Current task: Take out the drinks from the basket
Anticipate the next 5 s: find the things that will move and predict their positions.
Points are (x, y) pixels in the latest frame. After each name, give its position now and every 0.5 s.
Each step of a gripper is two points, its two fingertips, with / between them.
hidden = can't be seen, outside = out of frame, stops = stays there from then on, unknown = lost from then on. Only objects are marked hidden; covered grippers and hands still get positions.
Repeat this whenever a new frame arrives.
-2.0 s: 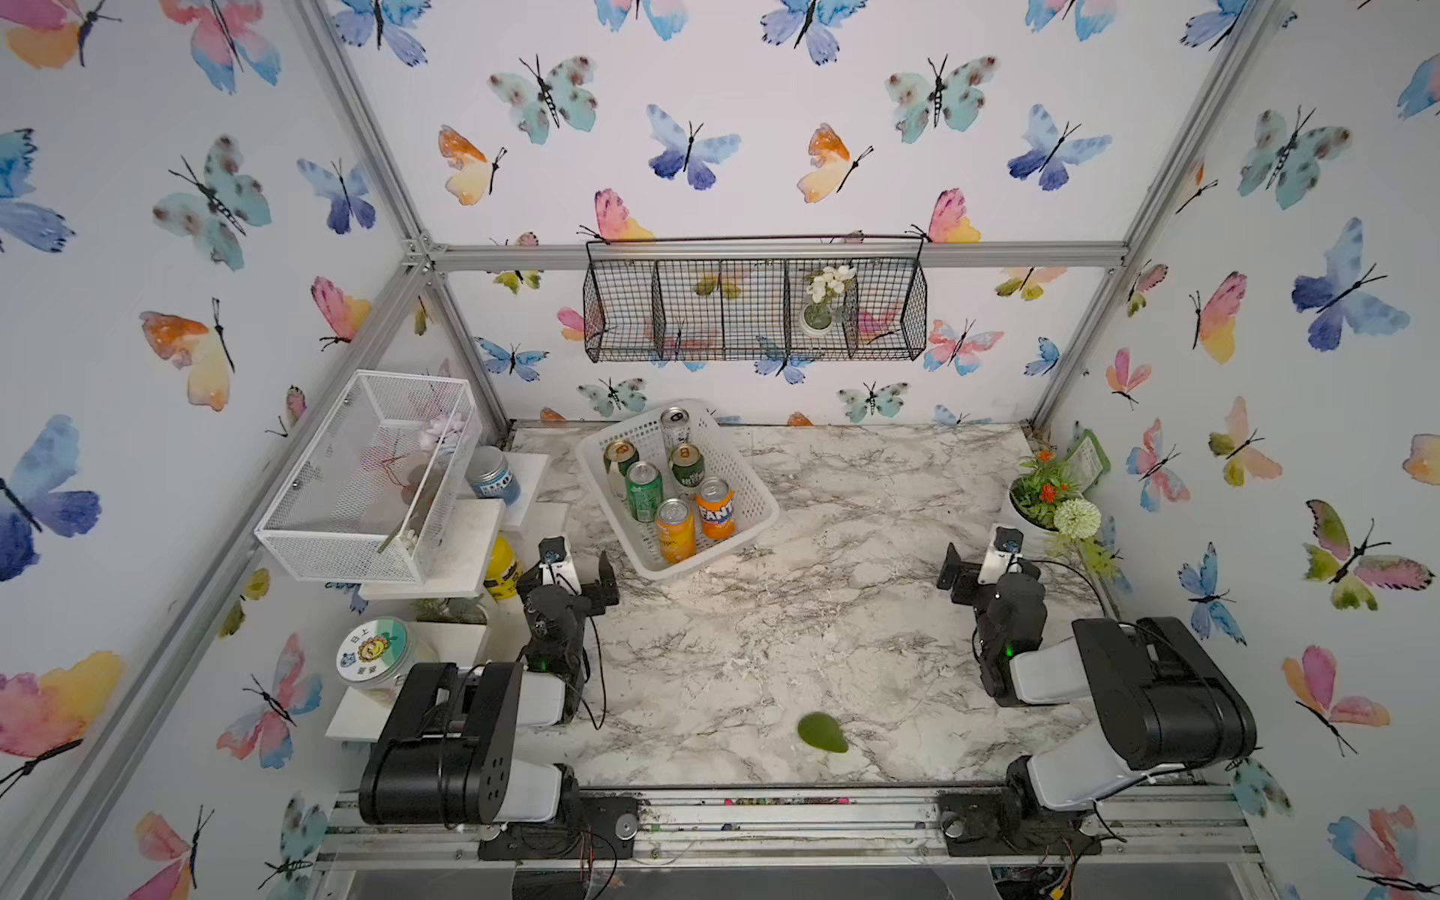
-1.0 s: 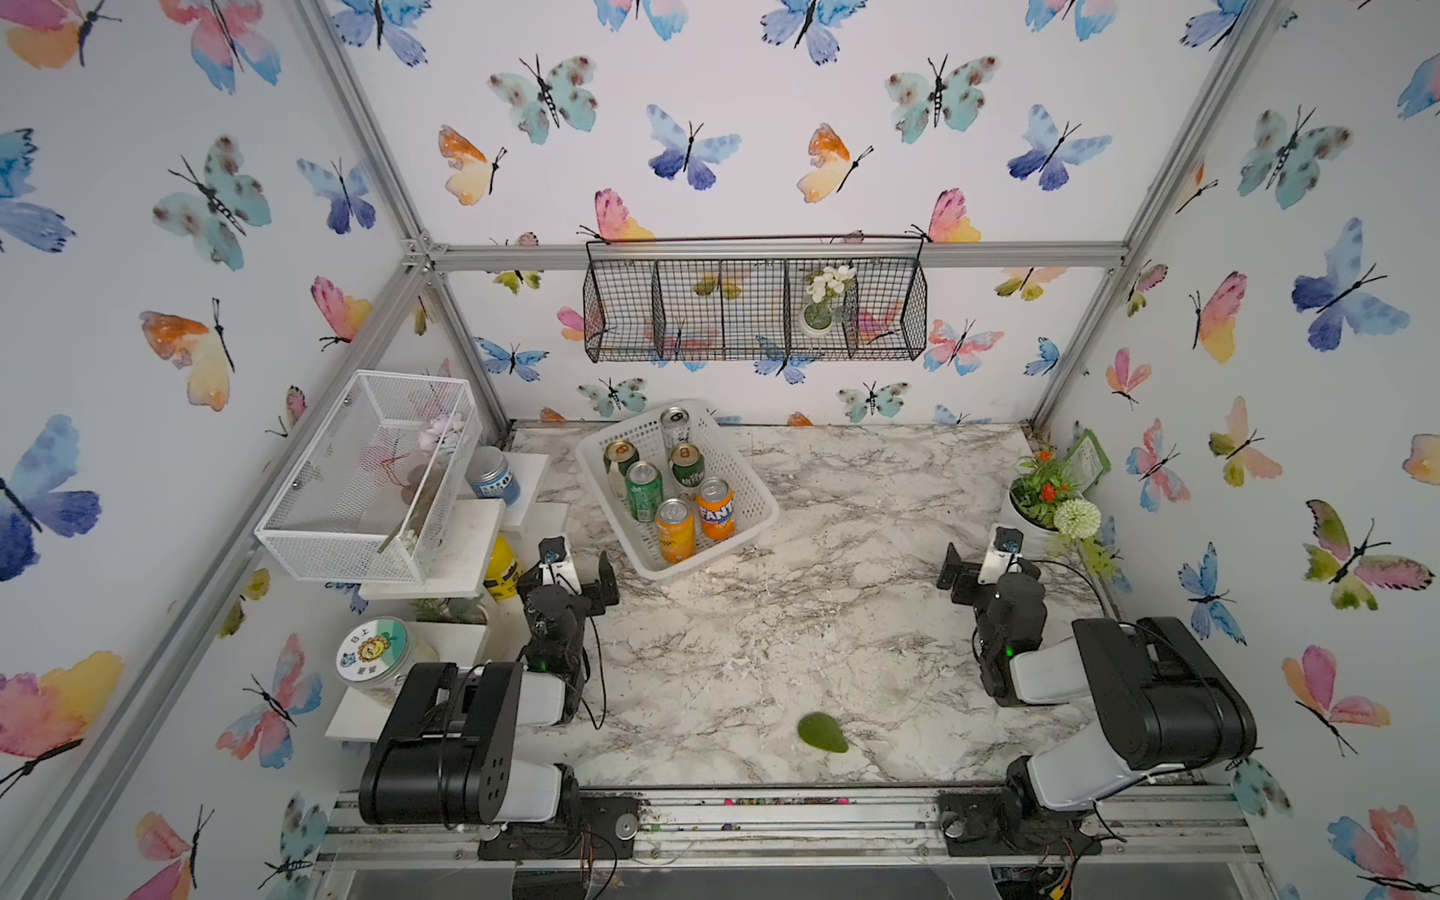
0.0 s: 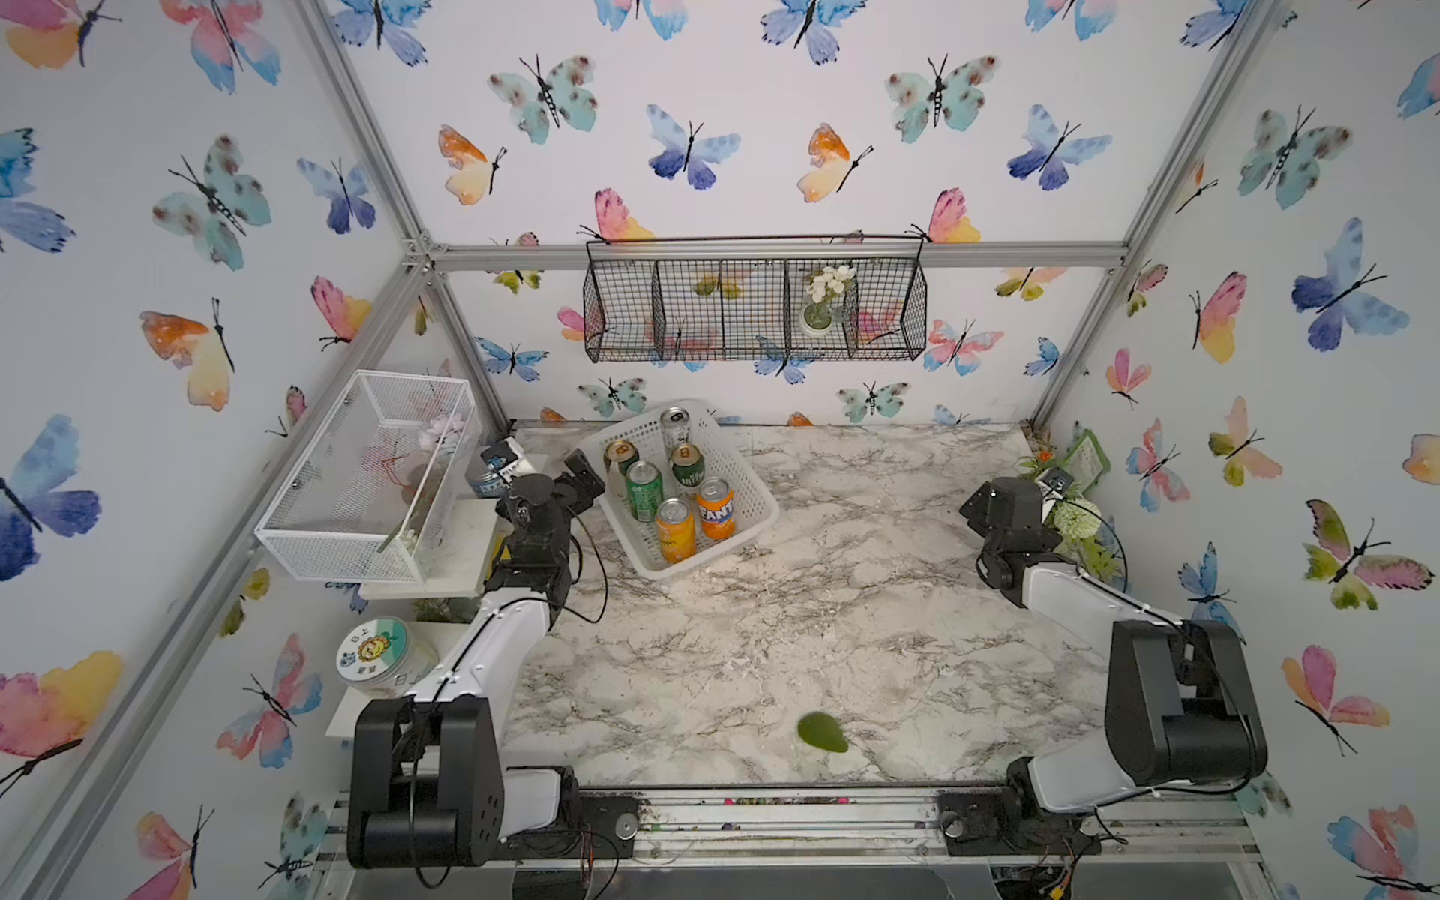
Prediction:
white plastic basket: (677, 490) (677, 490) (677, 490) (677, 490) (677, 490) (677, 490) (677, 490) (693, 502) (740, 520) (767, 531) (771, 531)
orange Fanta can: (716, 508) (716, 508) (716, 508) (716, 508) (716, 508) (716, 508) (716, 508) (727, 526) (770, 551) (795, 567) (798, 569)
yellow-orange can: (673, 529) (673, 529) (673, 529) (673, 529) (673, 529) (673, 529) (673, 529) (680, 542) (720, 562) (745, 574) (747, 576)
green Sprite can: (644, 490) (644, 490) (644, 490) (644, 490) (644, 490) (644, 490) (644, 490) (657, 497) (706, 511) (734, 522) (737, 524)
green and gold can: (686, 470) (686, 470) (686, 470) (686, 470) (686, 470) (686, 470) (686, 470) (706, 481) (754, 502) (783, 515) (787, 517)
green and gold can: (623, 466) (623, 466) (623, 466) (623, 466) (623, 466) (623, 466) (623, 466) (646, 468) (693, 481) (725, 488) (726, 490)
slim silver can: (675, 436) (675, 436) (675, 436) (675, 436) (675, 436) (675, 436) (675, 436) (702, 445) (754, 466) (788, 477) (789, 479)
left gripper: (576, 448)/(601, 479) (613, 451)/(633, 476) (636, 451)/(652, 471) (641, 459)/(656, 481) (645, 463)/(661, 486) (647, 463)/(663, 486) (652, 463)/(668, 486) (662, 468)/(677, 490) (668, 470)/(680, 495) (678, 473)/(680, 500) (689, 476)/(689, 503)
right gripper: (961, 511)/(986, 484) (855, 495)/(859, 468) (778, 481)/(771, 454) (742, 479)/(731, 454) (734, 477)/(723, 453) (738, 479)/(730, 457) (742, 479)/(738, 468) (758, 497)/(756, 486) (806, 526)/(806, 515) (837, 549)/(835, 538) (841, 553)/(837, 534)

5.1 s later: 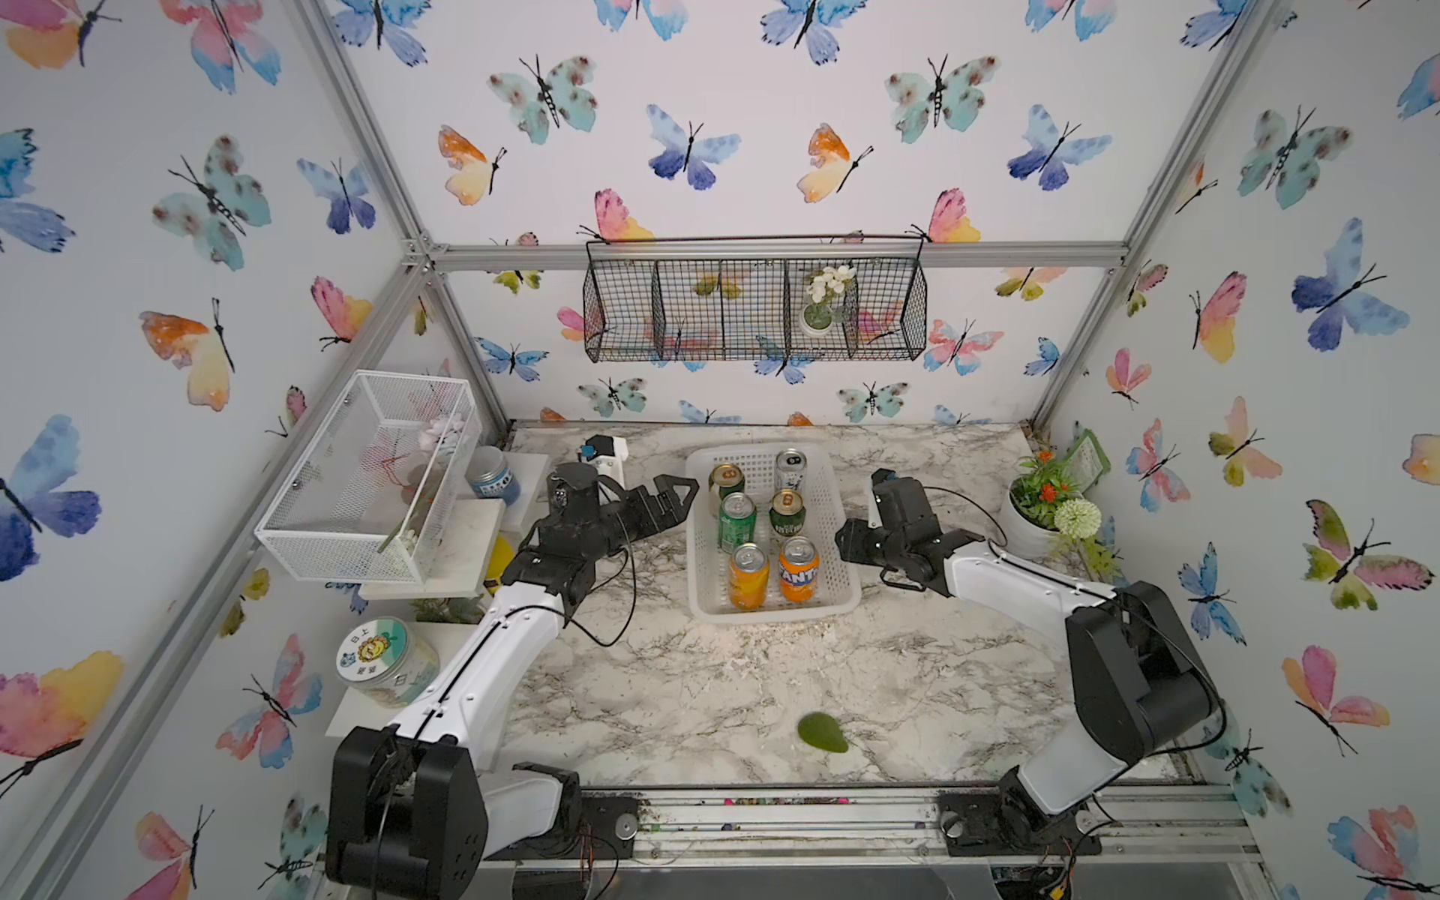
orange Fanta can: (799, 569) (799, 569) (799, 569) (799, 569) (799, 569) (799, 568) (803, 549) (818, 494) (858, 499) stops
left gripper: (691, 477)/(691, 504) (724, 479)/(722, 511) (731, 493)/(729, 529) (711, 486)/(713, 522) (712, 488)/(714, 524) (713, 490)/(716, 526) (713, 490)/(716, 526) (713, 490)/(715, 526) (711, 489)/(714, 525) (718, 492)/(719, 530) (724, 495)/(723, 534)
right gripper: (842, 553)/(837, 533) (850, 533)/(846, 500) (797, 567)/(788, 533) (790, 578)/(781, 542) (787, 581)/(775, 548) (791, 581)/(777, 549) (797, 560)/(784, 528) (816, 505)/(806, 472) (849, 499)/(845, 469) (851, 486)/(853, 457) (847, 484)/(850, 452)

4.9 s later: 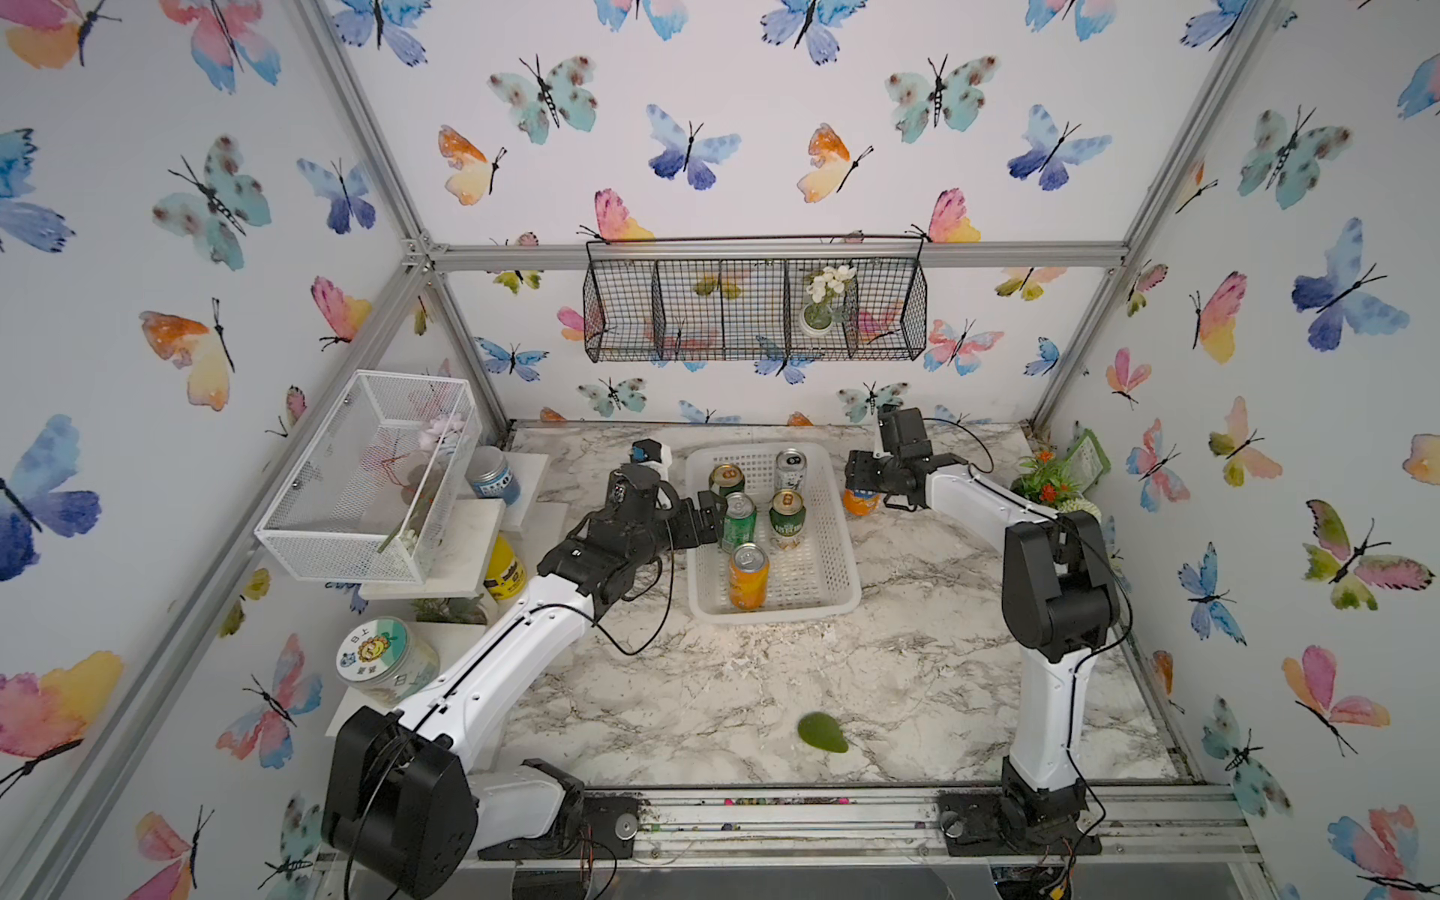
yellow-orange can: (747, 576) (747, 576) (747, 576) (747, 576) (747, 576) (747, 576) hidden (644, 481) (660, 490) stops
left gripper: (722, 495)/(722, 533) (729, 497)/(724, 535) (767, 517)/(763, 556) (785, 547)/(774, 583) (778, 562)/(756, 592) (770, 565)/(740, 587) (743, 497)/(714, 518) (677, 473)/(648, 490) (676, 479)/(645, 493) (681, 476)/(644, 491) (678, 459)/(661, 482)

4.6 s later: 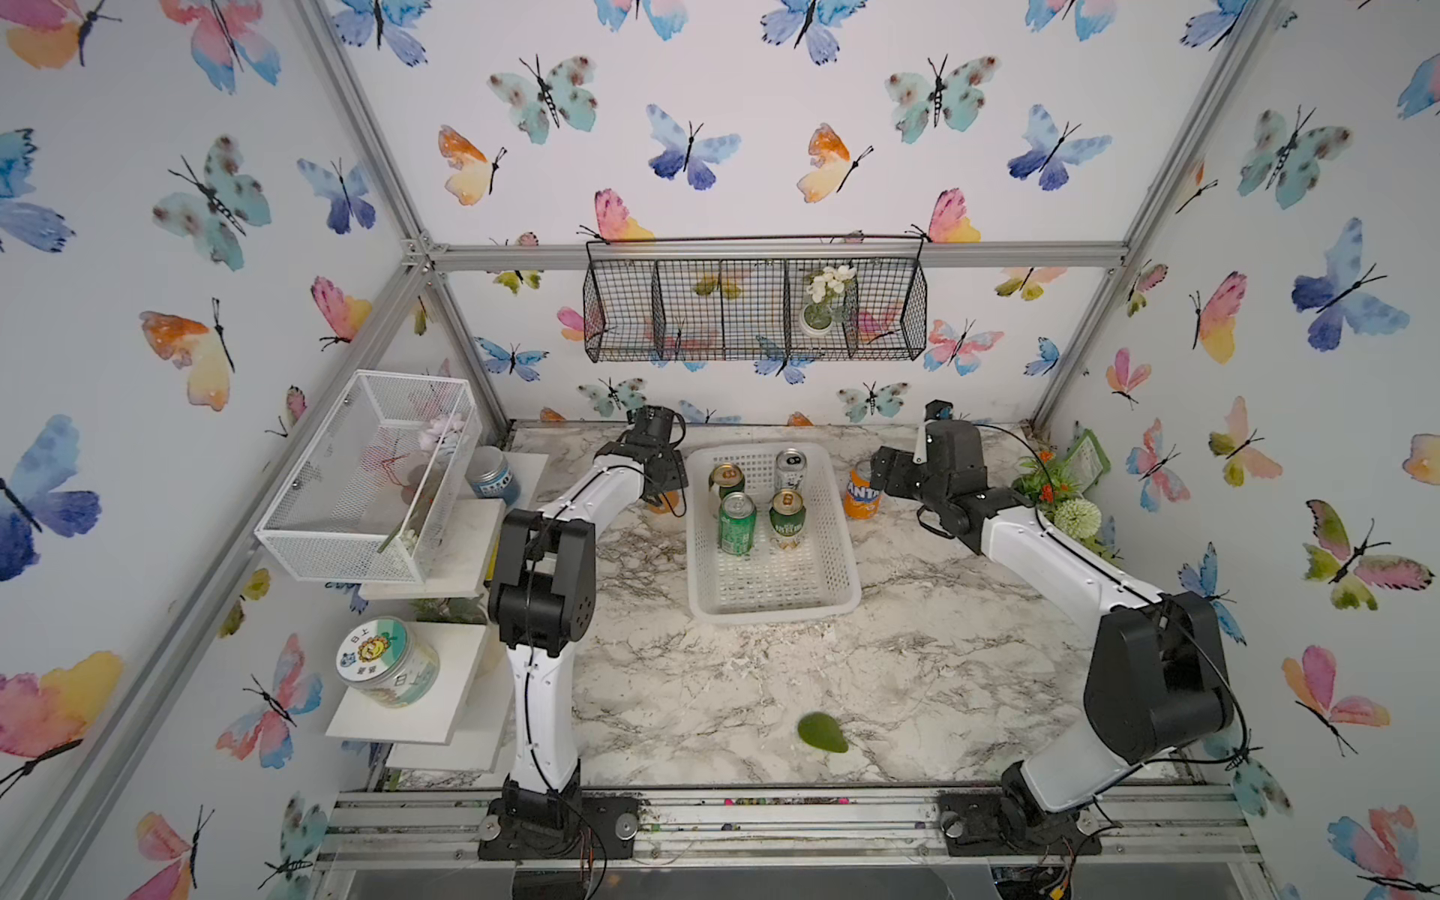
green and gold can: (788, 517) (788, 517) (788, 517) (788, 517) (788, 517) (796, 508) (810, 493) (838, 507) (871, 527) stops
left gripper: (682, 475)/(644, 490) (677, 454)/(665, 480) (673, 434)/(686, 470) (676, 457)/(686, 493) (679, 481)/(686, 517) (682, 484)/(689, 520) stops
right gripper: (868, 486)/(873, 450) (825, 501)/(823, 466) (781, 515)/(774, 481) (779, 523)/(771, 490) (777, 530)/(768, 498) (785, 522)/(776, 490) (800, 507)/(791, 475) (828, 517)/(820, 486) (858, 534)/(853, 503) stops

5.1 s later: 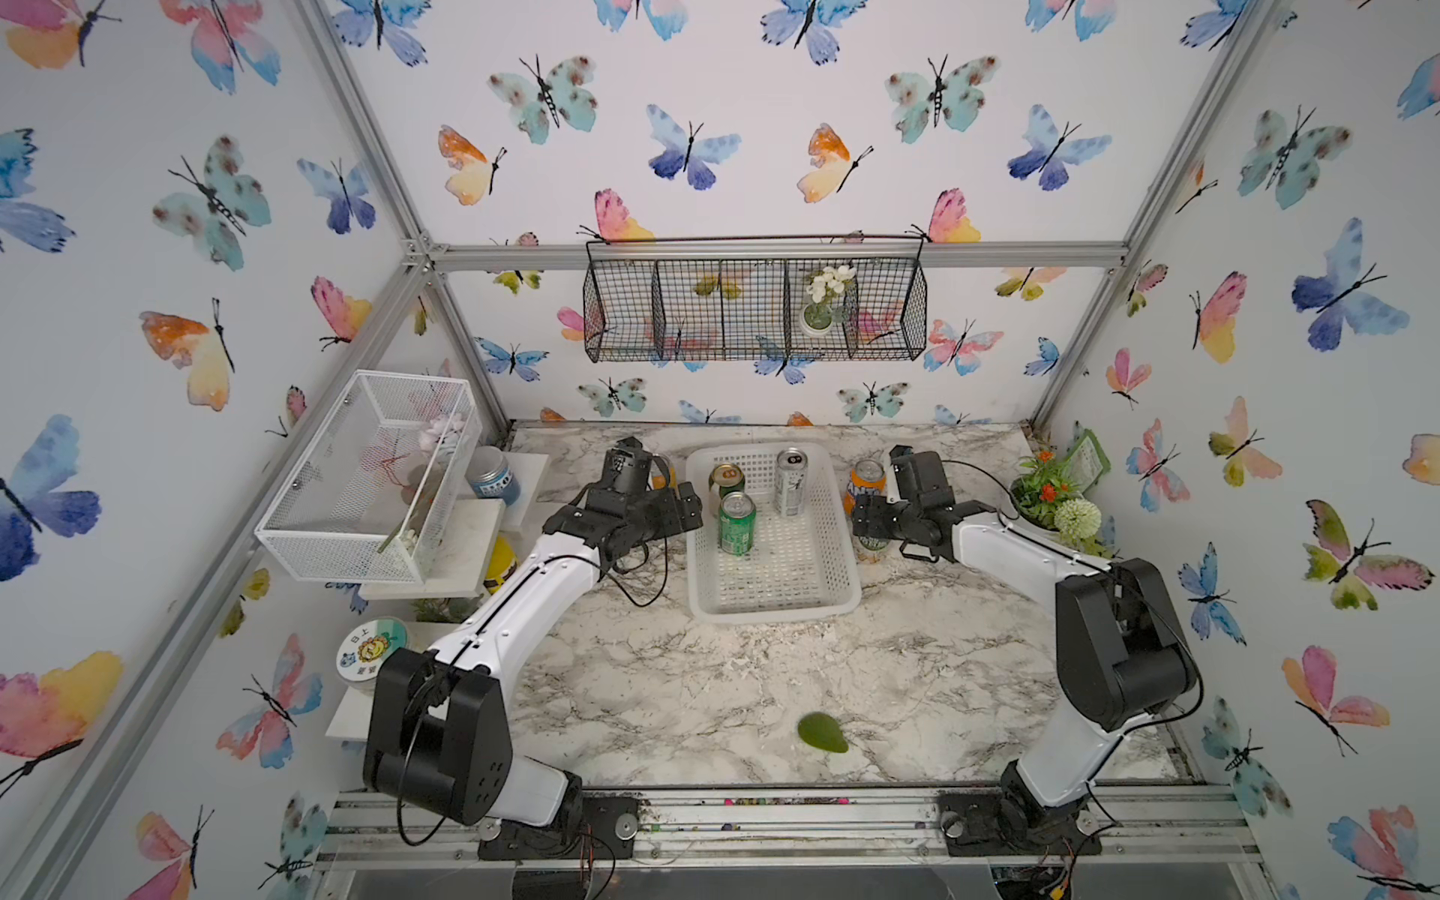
green Sprite can: (738, 524) (738, 524) (738, 524) (738, 524) (736, 520) (729, 506) (691, 511) (657, 533) stops
left gripper: (691, 486)/(700, 524) (727, 485)/(729, 522) (763, 484)/(758, 520) (761, 499)/(739, 525) (759, 507)/(723, 525) (752, 491)/(716, 509) (711, 494)/(675, 512) (675, 515)/(639, 533) (679, 515)/(636, 533) (679, 505)/(643, 526) (670, 462)/(680, 498)
right gripper: (855, 533)/(855, 497) (862, 522)/(864, 486) (868, 511)/(873, 475) (868, 511)/(873, 475) (868, 511)/(873, 475) (868, 511)/(873, 475) (868, 511)/(873, 475) (868, 511)/(873, 475) (868, 511)/(873, 475) (865, 508)/(868, 472) (838, 492)/(834, 457)

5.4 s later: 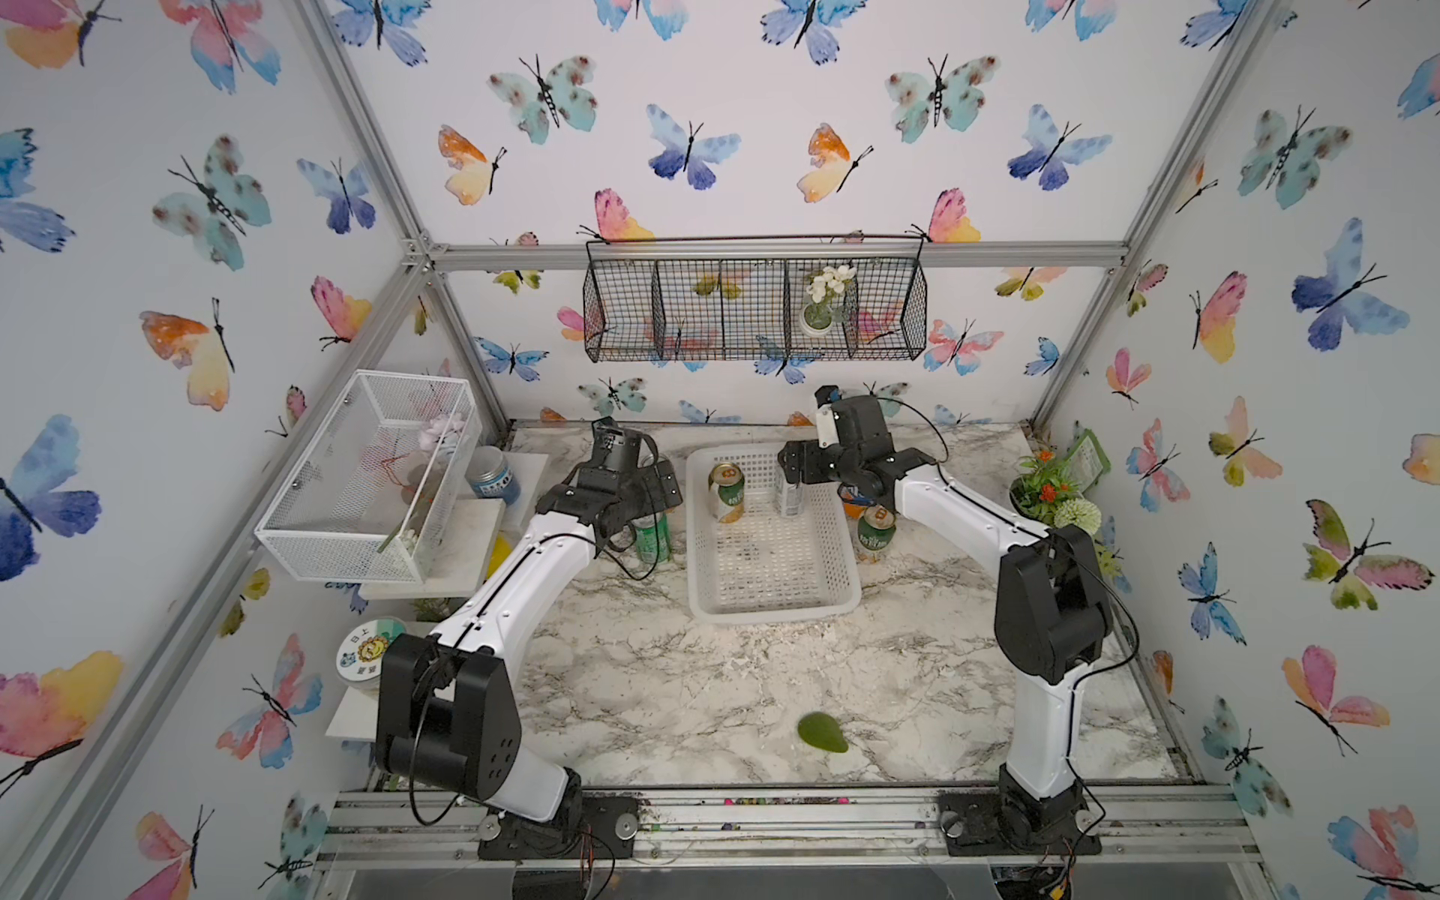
slim silver can: (790, 479) (790, 479) (792, 482) (811, 490) (848, 500) (904, 542) (892, 576) stops
right gripper: (785, 479)/(778, 448) (779, 485)/(772, 454) (786, 488)/(779, 458) (807, 495)/(800, 463) (850, 506)/(842, 472) (896, 551)/(893, 515) (881, 581)/(882, 548) (875, 584)/(878, 550) (872, 584)/(875, 549) (864, 580)/(868, 542) (864, 560)/(866, 522)

